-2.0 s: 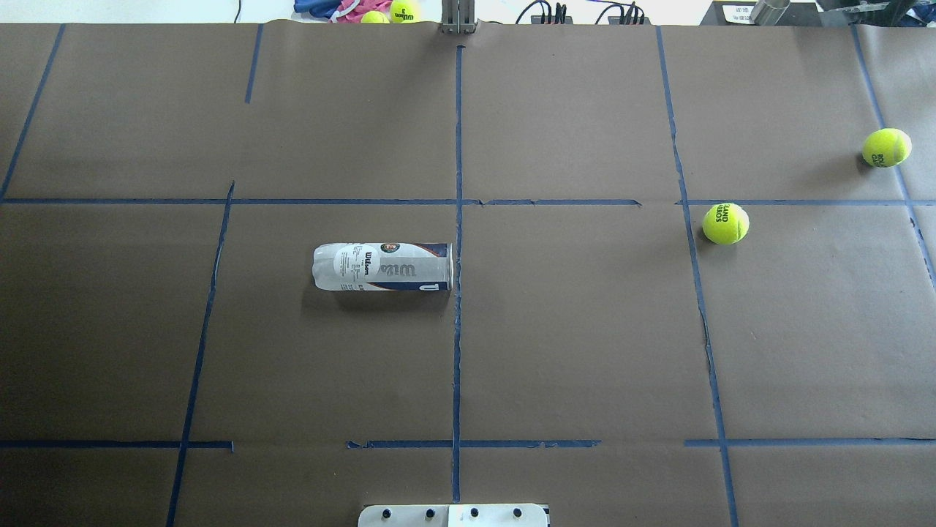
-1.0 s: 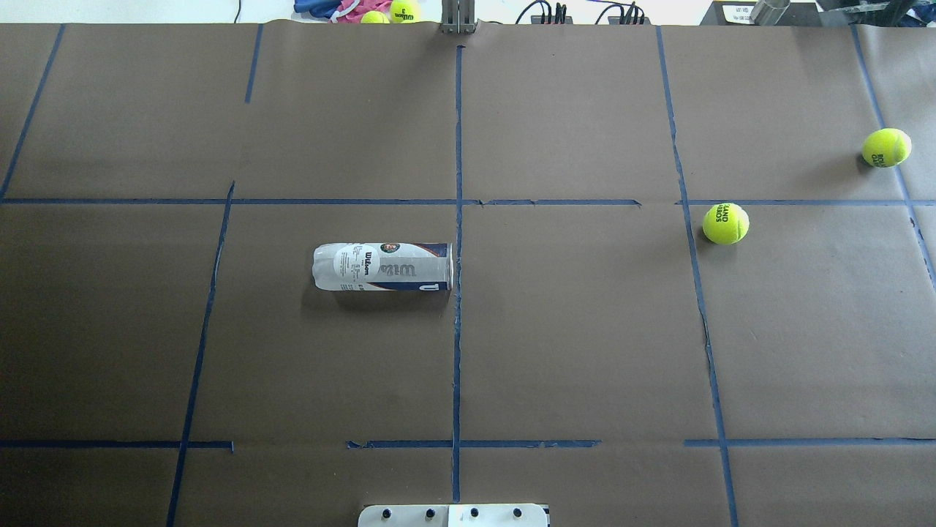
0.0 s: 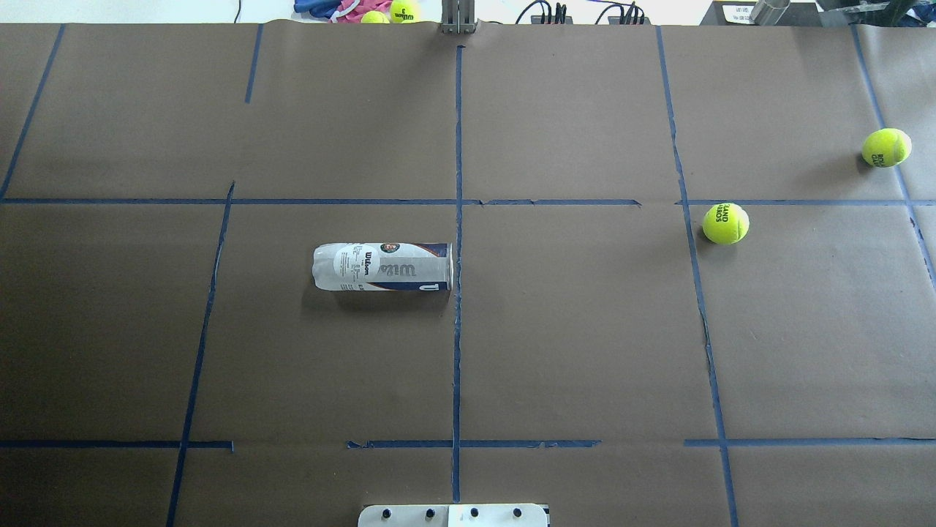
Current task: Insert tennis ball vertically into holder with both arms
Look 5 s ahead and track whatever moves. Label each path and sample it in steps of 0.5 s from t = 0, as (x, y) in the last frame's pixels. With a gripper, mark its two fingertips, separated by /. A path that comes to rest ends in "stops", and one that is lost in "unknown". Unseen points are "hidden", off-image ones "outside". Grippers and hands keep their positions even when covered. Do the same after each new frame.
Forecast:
robot's left gripper: outside outside (63, 177)/(90, 212) (234, 169)/(260, 212) (349, 197)/(375, 246) (412, 201)/(437, 251) (430, 214)/(443, 268) (441, 232)/(444, 287) (438, 234)/(437, 289) (430, 241)/(430, 294) (428, 244)/(427, 296)

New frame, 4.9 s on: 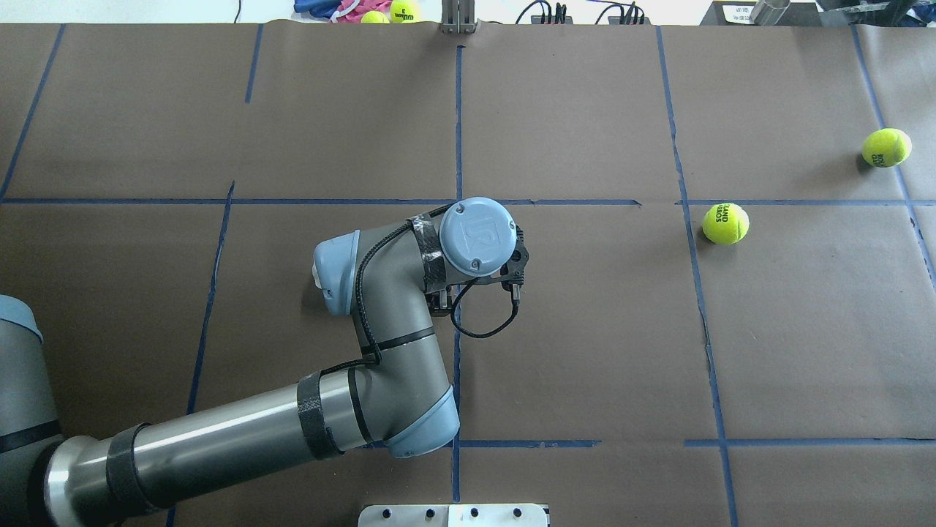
Wilson tennis ball can: (383, 266) hidden hidden hidden (448, 236) (473, 218) (483, 214) (468, 233) (461, 242) stops
robot's left gripper: (429, 243)/(428, 296) (429, 244)/(428, 296) (424, 247)/(422, 292) (434, 239)/(433, 279) (474, 206)/(482, 250) (508, 173)/(533, 215) (490, 160)/(523, 200) (463, 195)/(498, 229) (453, 205)/(487, 238) stops
robot's right gripper: outside outside outside outside outside outside outside outside outside outside (907, 191)/outside

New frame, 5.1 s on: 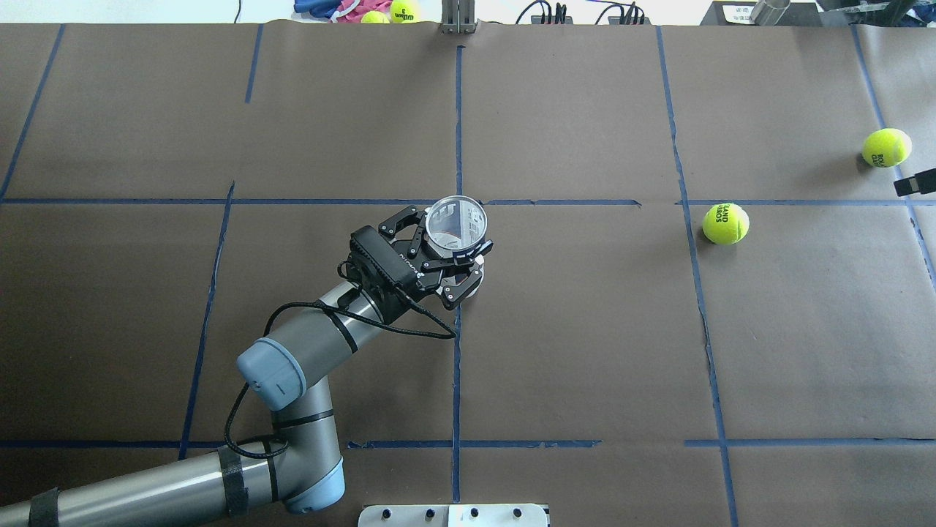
yellow tennis ball: (725, 222) (725, 222) (725, 222) (725, 222) (725, 222) (725, 222) (727, 223) (728, 224) (691, 195) (628, 164) (540, 167)
robot's right gripper: (897, 188)/outside (829, 180)/(880, 170) (760, 184)/(811, 177) (736, 207)/(785, 200) (718, 220)/(766, 212) (711, 224)/(758, 216) (702, 224)/(748, 216) (704, 224)/(738, 219) (665, 193)/(699, 192) (606, 155)/(643, 162) (512, 151)/(555, 169)

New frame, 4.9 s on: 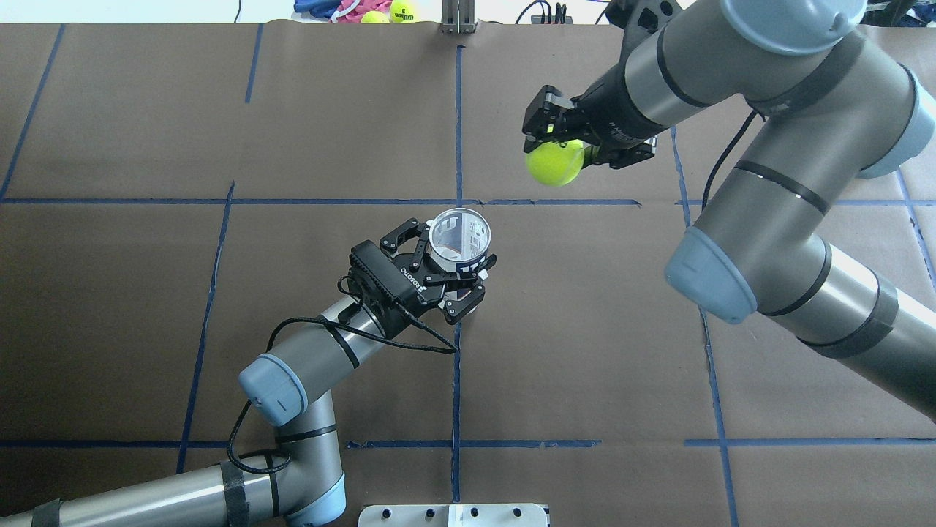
Wilson tennis ball can: (459, 263) (459, 268) (459, 271) (461, 272) (461, 274) (462, 274) (461, 275) stops
yellow tennis ball: (554, 160) (484, 196) (468, 225) (465, 235) (465, 237) (468, 247) (463, 293) stops
robot's left gripper: (455, 220)/(492, 256) (455, 224)/(492, 260) (455, 225)/(492, 261) (455, 228)/(493, 265) (455, 228)/(494, 267) (455, 228)/(494, 267) (455, 228)/(494, 267) (451, 230)/(490, 269) (446, 237)/(487, 278) stops
robot's right gripper: (531, 149)/(573, 164) (458, 180)/(504, 201) (442, 210)/(489, 229) (440, 221)/(487, 238) (440, 222)/(486, 239) (434, 219)/(491, 240) (431, 217)/(496, 240) (455, 195)/(521, 218) (565, 143)/(627, 154) (666, 109)/(724, 107) (777, 101)/(832, 87)

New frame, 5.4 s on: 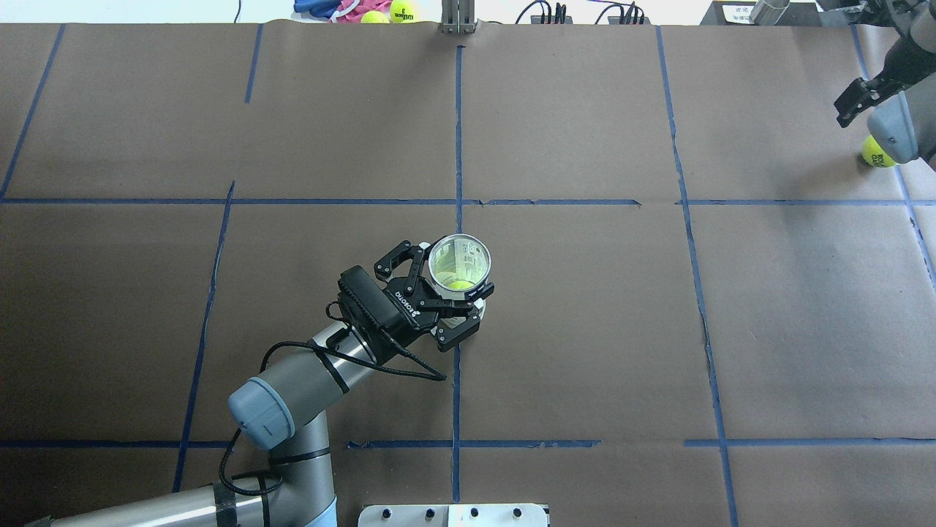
yellow tennis ball: (886, 148) (886, 148) (886, 148) (887, 148) (887, 148) (889, 147) (849, 118) (718, 159) (604, 201) (508, 234) (476, 240)
robot's right gripper: (837, 122)/(889, 106) (875, 141)/(926, 122) (870, 153)/(919, 132) (861, 161)/(909, 139) (860, 164)/(907, 140) (867, 159)/(901, 142) (824, 128)/(860, 113) (688, 160)/(730, 156) (549, 208)/(596, 216) (476, 232)/(525, 244) (445, 235)/(494, 248)

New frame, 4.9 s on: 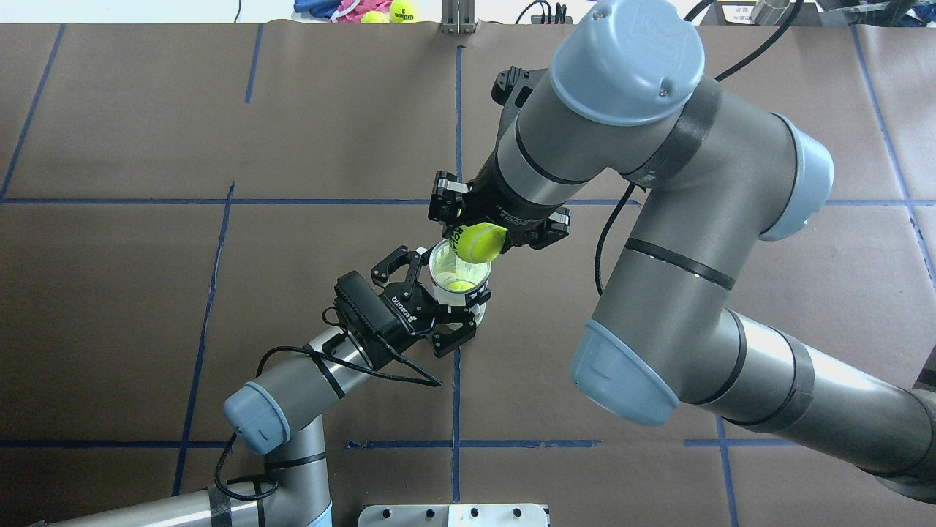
yellow tennis ball: (478, 239) (470, 244) (467, 259) (464, 274) (462, 284) stops
robot's left gripper: (447, 247)/(487, 290) (446, 247)/(487, 290) (446, 247)/(487, 290) (446, 247)/(486, 290) (439, 244)/(481, 289) (405, 237)/(448, 286) (402, 217)/(449, 269) (364, 147)/(420, 182) (299, 91)/(356, 118) (170, 57)/(227, 82) (67, 71)/(126, 94)
robot's right gripper: (448, 233)/(498, 246) (439, 240)/(489, 252) (434, 241)/(490, 255) (431, 239)/(497, 254) (450, 189)/(519, 209) (509, 118)/(577, 140) (625, 86)/(690, 98) (732, 68)/(796, 69) (820, 63)/(882, 60) (884, 73)/outside outside

